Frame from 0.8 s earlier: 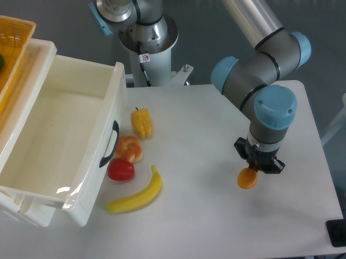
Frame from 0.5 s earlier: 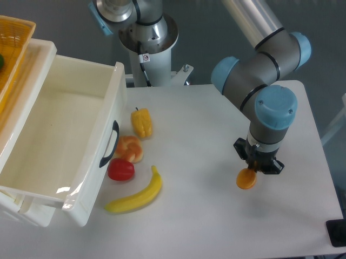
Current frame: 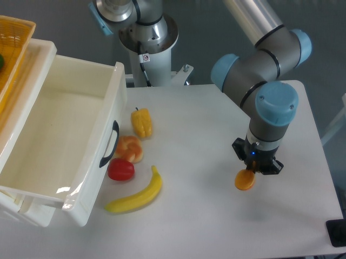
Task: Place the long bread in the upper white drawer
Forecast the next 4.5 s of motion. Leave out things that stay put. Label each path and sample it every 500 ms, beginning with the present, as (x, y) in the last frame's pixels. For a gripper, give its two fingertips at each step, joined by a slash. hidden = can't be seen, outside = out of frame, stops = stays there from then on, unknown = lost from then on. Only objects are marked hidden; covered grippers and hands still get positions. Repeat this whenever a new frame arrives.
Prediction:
long orange bread: (249, 173) (214, 152) (180, 133) (151, 117) (121, 102) (94, 94) (81, 110) (75, 121) (76, 150) (79, 151)
gripper: (255, 171)/(255, 171) (232, 151)/(232, 151) (171, 134)/(171, 134) (133, 104)/(133, 104) (112, 82)/(112, 82) (94, 95)/(92, 95) (79, 115)/(76, 114) (84, 126)/(68, 121) (92, 128)/(56, 114) (106, 131)/(69, 117)

